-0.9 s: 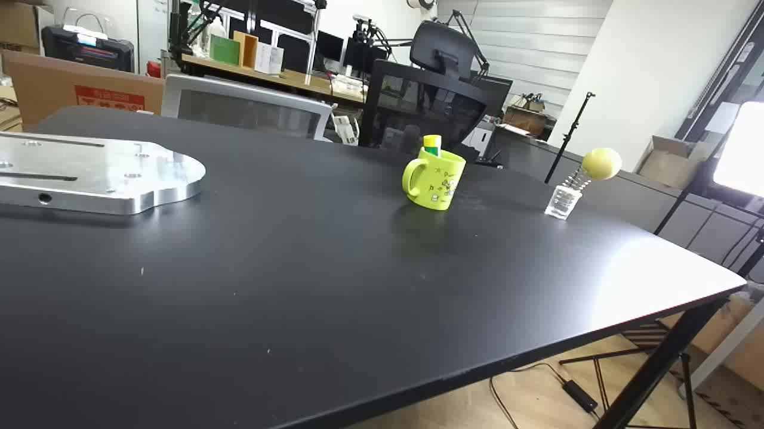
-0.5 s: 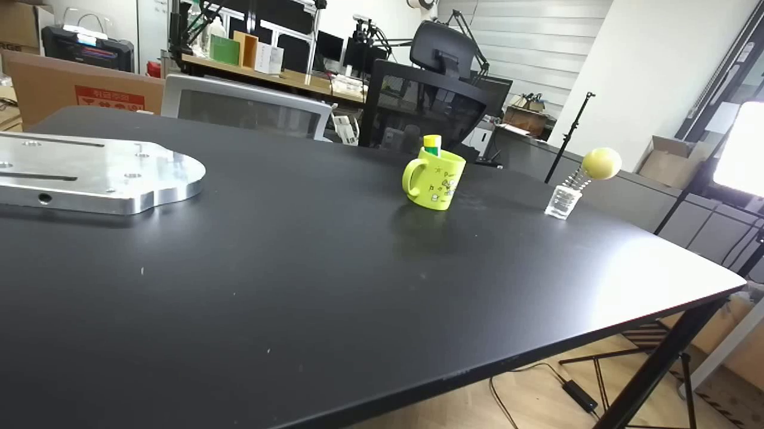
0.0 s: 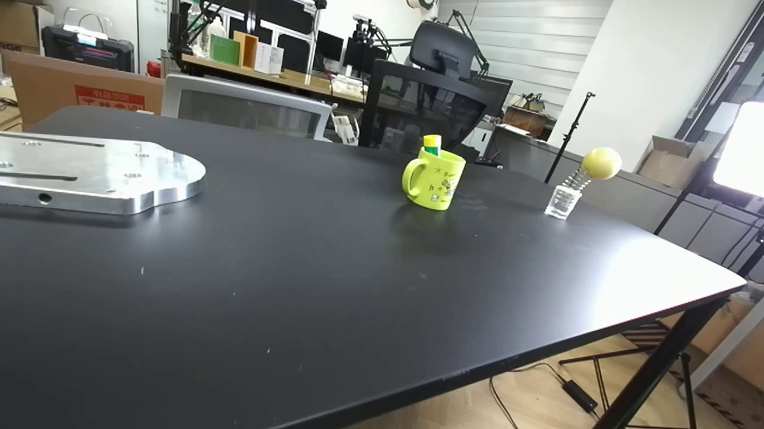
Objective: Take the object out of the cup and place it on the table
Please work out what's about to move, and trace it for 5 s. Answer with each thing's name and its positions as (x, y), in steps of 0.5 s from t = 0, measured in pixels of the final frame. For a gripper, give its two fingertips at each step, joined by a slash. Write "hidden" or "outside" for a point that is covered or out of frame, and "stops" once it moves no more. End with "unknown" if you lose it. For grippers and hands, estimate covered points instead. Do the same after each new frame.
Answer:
gripper: outside (732, 8)/outside (608, 40)/(632, 51) (594, 42)/(615, 53) (546, 51)/(560, 64) (494, 74)/(493, 87) (444, 104)/(439, 118) (426, 118)/(414, 126) (433, 128)/(419, 134) (435, 144)/(424, 150) (434, 148)/(429, 151)

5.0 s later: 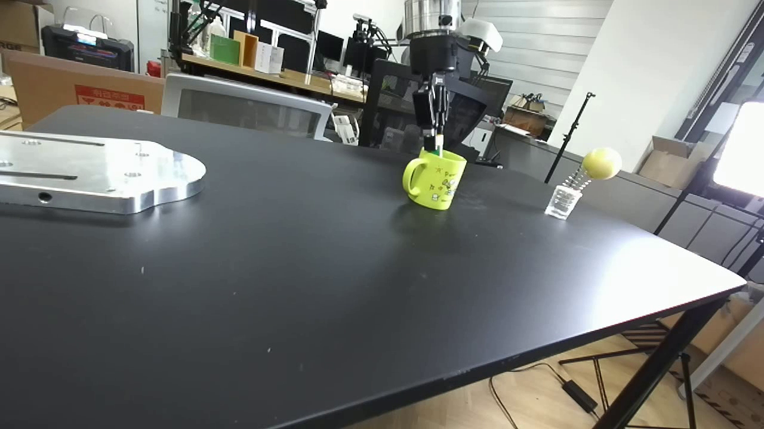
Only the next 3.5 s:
green and yellow glue stick: (433, 167) (441, 126) (455, 68) (462, 75) (450, 114) (450, 135) (452, 153) (452, 163)
gripper: (434, 148)/(429, 151) (442, 108)/(438, 110) (459, 43)/(457, 46) (464, 60)/(464, 62) (452, 101)/(453, 103) (448, 129)/(448, 132) (448, 146)/(449, 148) (448, 127)/(449, 132)

